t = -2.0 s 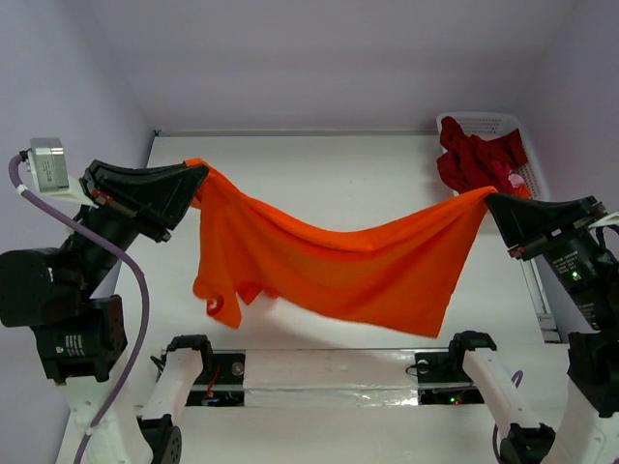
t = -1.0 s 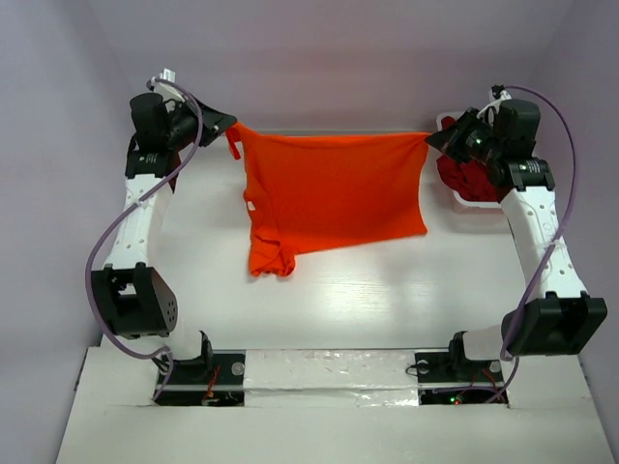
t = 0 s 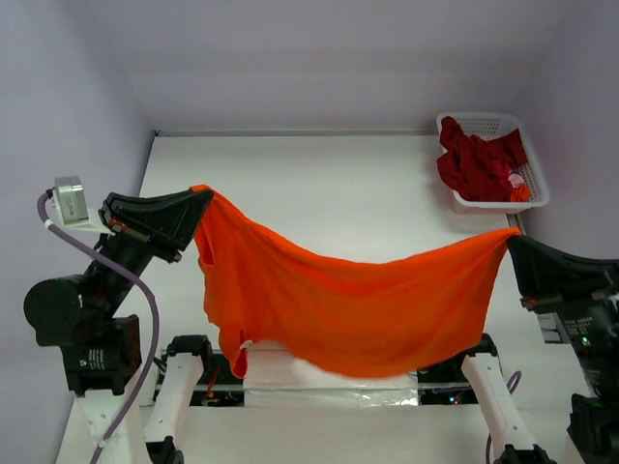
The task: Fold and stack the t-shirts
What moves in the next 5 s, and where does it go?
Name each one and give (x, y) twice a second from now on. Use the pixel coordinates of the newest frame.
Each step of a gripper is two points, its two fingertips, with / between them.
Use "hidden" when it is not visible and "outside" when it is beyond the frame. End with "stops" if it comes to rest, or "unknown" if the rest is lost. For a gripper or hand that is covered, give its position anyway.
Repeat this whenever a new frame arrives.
orange t-shirt: (350, 304) (337, 266) (328, 232) (325, 199) (331, 310) (335, 327) (336, 270) (328, 237) (327, 236) (327, 233) (327, 230)
robot's left gripper: (210, 180)/(211, 181) (230, 156)/(231, 156) (241, 143)/(242, 141) (231, 137)/(232, 137) (199, 227)/(200, 230) (201, 212)/(202, 215) (237, 164)/(238, 163) (242, 152)/(243, 151) (250, 150)/(251, 149) (252, 141)/(253, 139) (255, 146)/(256, 144)
robot's right gripper: (517, 223)/(517, 223) (462, 186)/(462, 186) (432, 168)/(432, 168) (460, 162)/(460, 162) (517, 247)/(517, 247) (525, 219)/(525, 219) (455, 189)/(455, 189) (431, 169)/(431, 169) (415, 151)/(415, 151) (407, 134)/(407, 134) (412, 135)/(412, 135)

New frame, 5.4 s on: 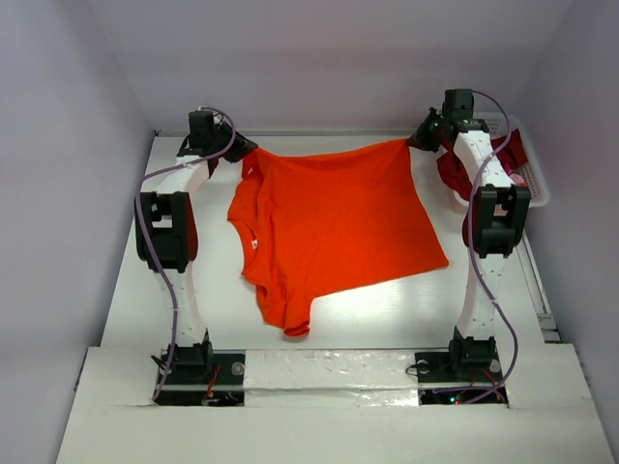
orange t-shirt: (327, 228) (327, 232) (327, 234) (327, 234) (327, 236) (327, 240) stops
robot's left gripper: (255, 146)/(256, 145) (257, 153)/(258, 152) (269, 158)/(270, 156) (260, 164)/(262, 163) (260, 169)/(261, 168) (256, 184)/(257, 182) (260, 191)/(262, 189) (263, 194)/(264, 192) (265, 203)/(266, 202) (268, 217)/(270, 216) (266, 237)/(270, 235)
robot's right gripper: (408, 142)/(408, 142) (404, 162)/(404, 162) (405, 162)/(405, 162) (405, 159)/(405, 159) (408, 158)/(408, 158) (408, 167)/(408, 167) (413, 170)/(413, 170) (412, 180)/(412, 180) (413, 179)/(413, 179) (414, 190)/(414, 190) (415, 200)/(416, 201)

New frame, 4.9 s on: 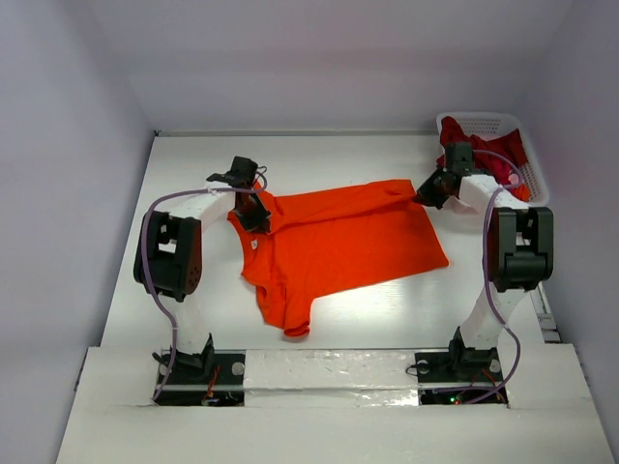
robot's left gripper: (267, 232)/(269, 231) (259, 243)/(272, 235) (252, 218)/(260, 213) (265, 295)/(269, 294) (276, 322)/(281, 320) (278, 305)/(280, 304) (297, 250)/(299, 249) (290, 246)/(292, 245) (287, 237)/(288, 236) (280, 234)/(282, 233) (274, 233)/(276, 231)
robot's right gripper: (415, 199)/(415, 199) (413, 185)/(431, 203) (422, 191)/(443, 208) (415, 227)/(438, 240) (415, 228)/(437, 242) (420, 233)/(425, 237) (378, 231)/(378, 231) (382, 236)/(382, 236) (384, 242)/(384, 242) (390, 252)/(390, 252) (394, 260)/(394, 260)

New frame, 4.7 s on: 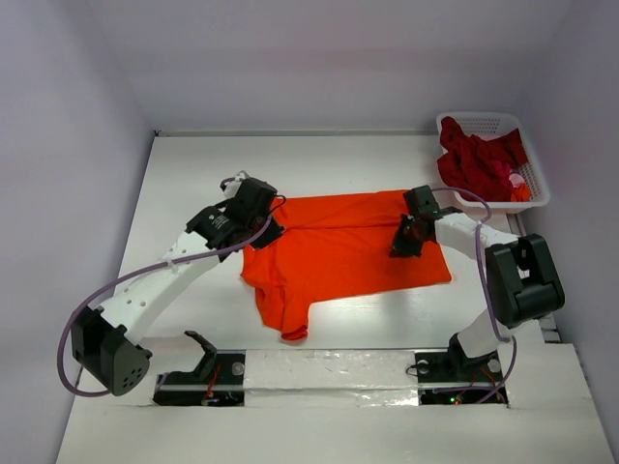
orange t-shirt: (331, 247) (331, 247) (331, 248) (332, 248) (334, 248) (341, 248) (347, 247) stops
robot's left gripper: (278, 234)/(280, 232) (273, 233)/(275, 232) (272, 235)/(274, 234) (271, 237)/(273, 236) (267, 236)/(269, 235) (266, 236)/(268, 235) (258, 243)/(260, 241) (251, 261)/(253, 260) (257, 296)/(265, 292) (282, 329)/(288, 327) (296, 328)/(301, 327)
robot's right gripper: (392, 254)/(392, 254) (396, 254)/(396, 254) (375, 210)/(375, 210) (368, 212)/(368, 212) (374, 219)/(374, 219) (387, 220)/(387, 220) (389, 220)/(389, 220) (393, 218)/(393, 218) (390, 182)/(405, 189) (393, 214)/(408, 219) (395, 215)/(409, 220)

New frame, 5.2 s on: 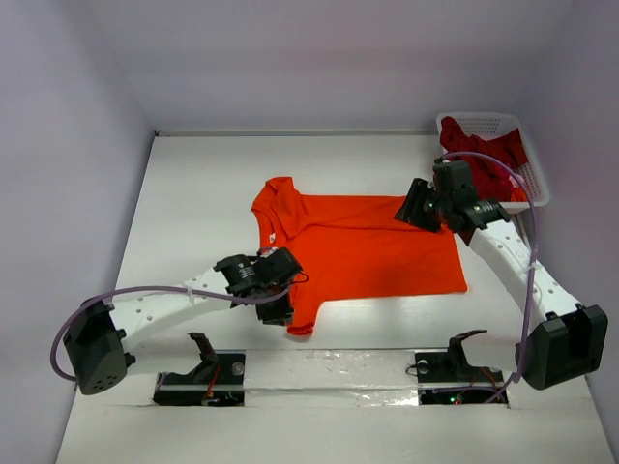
robot's left gripper: (285, 322)/(290, 321) (278, 326)/(284, 325) (286, 326)/(293, 325) (287, 327)/(294, 326) (288, 328)/(290, 328) (298, 302)/(301, 301) (288, 291)/(290, 291) (290, 272)/(292, 272) (293, 271)/(295, 271) (295, 264)/(297, 264) (294, 256)/(296, 256)
robot's right gripper: (395, 216)/(409, 221) (395, 216)/(409, 221) (395, 216)/(409, 221) (394, 217)/(409, 222) (396, 217)/(409, 221) (410, 241)/(424, 249) (435, 261)/(447, 274) (444, 256)/(452, 272) (437, 272)/(443, 289) (441, 272)/(445, 288) (460, 273)/(462, 290)

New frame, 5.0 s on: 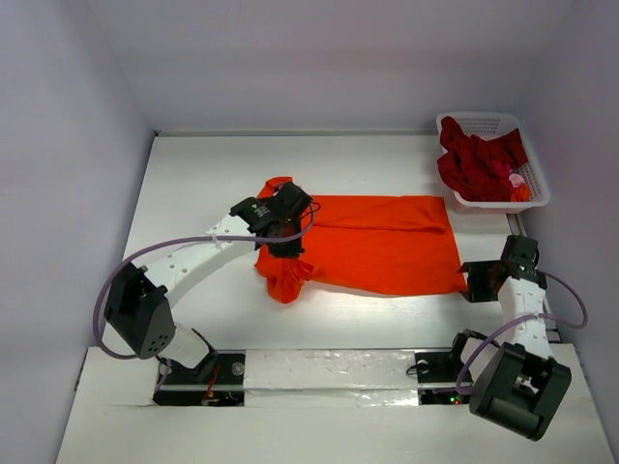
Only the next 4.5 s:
orange t-shirt: (352, 243) (352, 242) (352, 241) (352, 240) (353, 237) (353, 235) (353, 232) stops
robot's left gripper: (294, 256)/(296, 256) (300, 253)/(302, 253) (301, 249)/(303, 249) (300, 244)/(302, 244) (300, 244)/(302, 244) (301, 237)/(303, 237) (302, 229)/(304, 229) (304, 223)/(306, 223) (303, 223)/(305, 223) (298, 223)/(300, 223)
robot's right gripper: (461, 273)/(462, 290) (464, 274)/(465, 292) (460, 276)/(461, 294) (459, 278)/(459, 294) (458, 284)/(458, 289) (460, 285)/(460, 285) (465, 267)/(465, 267) (463, 260)/(463, 260) (448, 242)/(448, 242) (447, 240)/(447, 240)

